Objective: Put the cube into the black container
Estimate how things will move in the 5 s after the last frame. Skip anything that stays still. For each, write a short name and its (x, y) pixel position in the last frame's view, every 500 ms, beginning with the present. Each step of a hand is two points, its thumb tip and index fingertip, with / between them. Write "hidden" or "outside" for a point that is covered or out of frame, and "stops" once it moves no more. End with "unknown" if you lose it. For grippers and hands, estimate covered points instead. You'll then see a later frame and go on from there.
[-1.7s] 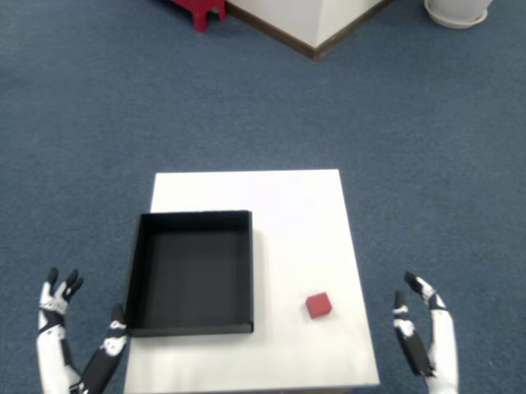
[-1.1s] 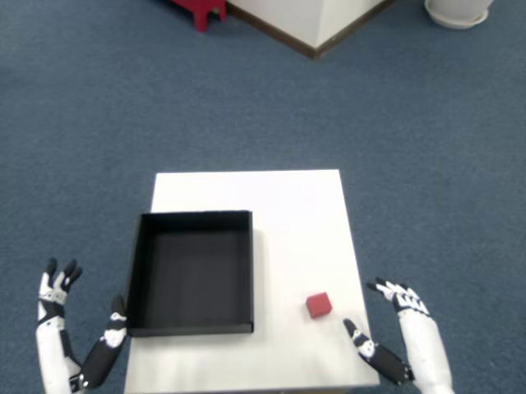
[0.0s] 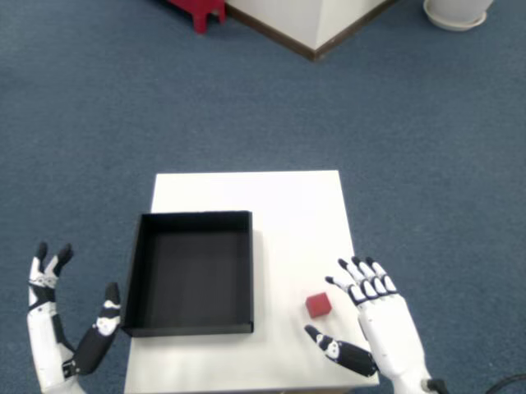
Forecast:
left robot hand: (113, 285)/(69, 245) (103, 285)/(58, 239) (94, 286)/(47, 232) (88, 295)/(42, 235) (88, 300)/(39, 234) (84, 302)/(37, 236) (81, 302)/(36, 237) (86, 292)/(39, 226) (88, 288)/(39, 222) (86, 280)/(36, 218) (85, 273)/(32, 213)
right robot hand: (307, 328)/(327, 279) (305, 327)/(324, 278) (303, 327)/(320, 278) (302, 335)/(320, 287) (307, 329)/(324, 285) (309, 319)/(328, 275) (310, 311)/(330, 268) (309, 312)/(328, 269) (306, 317)/(324, 276) (301, 318)/(320, 279) (300, 318)/(319, 280)

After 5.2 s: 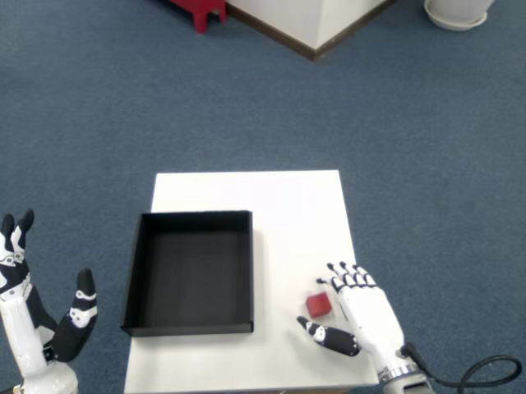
left robot hand: (85, 271)/(30, 211) (88, 264)/(32, 208) (91, 257)/(35, 204) (95, 249)/(38, 199) (101, 245)/(46, 197) (111, 245)/(59, 197) (113, 247)/(63, 200) (109, 250)/(61, 204) (106, 251)/(59, 203) (110, 251)/(64, 203) (110, 252)/(64, 203)
right robot hand: (299, 318)/(318, 281) (304, 320)/(322, 283) (309, 322)/(326, 285) (313, 323)/(329, 286) (317, 324)/(331, 292) (321, 322)/(333, 295) (317, 318)/(330, 289) (313, 317)/(328, 285) (308, 317)/(323, 281) (305, 320)/(320, 284) (306, 326)/(318, 293)

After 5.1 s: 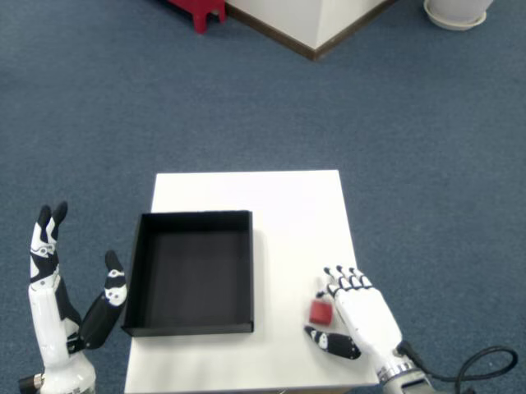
red cube: (321, 313) (325, 320) (327, 320) (327, 315) (310, 298) (284, 276) (269, 272) (256, 266) (231, 272) (206, 282) (189, 271)
left robot hand: (110, 253)/(64, 203) (113, 254)/(67, 205) (113, 255)/(67, 207) (106, 256)/(59, 209) (86, 251)/(35, 203) (67, 245)/(8, 198) (85, 259)/(30, 213) (111, 285)/(61, 241) (128, 303)/(83, 260) (142, 302)/(101, 258) (135, 316)/(95, 272)
right robot hand: (307, 328)/(318, 295) (310, 328)/(325, 305) (312, 327)/(327, 305) (312, 322)/(327, 300) (294, 305)/(310, 282) (265, 284)/(279, 258) (252, 284)/(261, 254) (242, 278)/(248, 248) (216, 285)/(223, 254) (192, 296)/(196, 264) (175, 284)/(183, 251)

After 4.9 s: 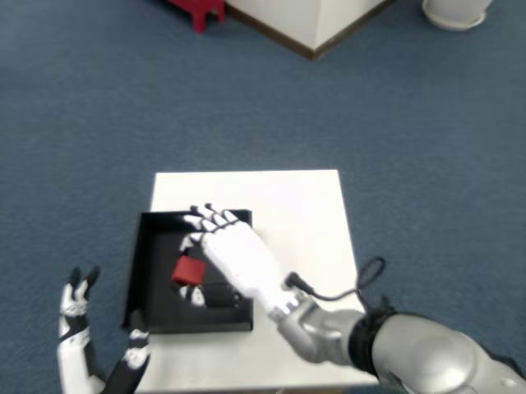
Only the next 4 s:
red cube: (188, 272) (193, 266) (197, 254) (206, 262) (215, 269) (222, 276) stops
left robot hand: (136, 312)/(96, 268) (131, 332)/(91, 291) (123, 334)/(82, 293) (105, 330)/(61, 288) (87, 326)/(40, 284) (70, 320)/(21, 277) (61, 306)/(10, 261) (56, 297)/(4, 252) (59, 293)/(6, 251)
right robot hand: (174, 286)/(182, 252) (179, 278)/(189, 248) (189, 274)/(191, 237) (218, 240)/(218, 212) (247, 207)/(245, 187) (283, 184)/(280, 171) (350, 208)/(342, 191) (392, 231)/(382, 213) (399, 251)/(388, 238)

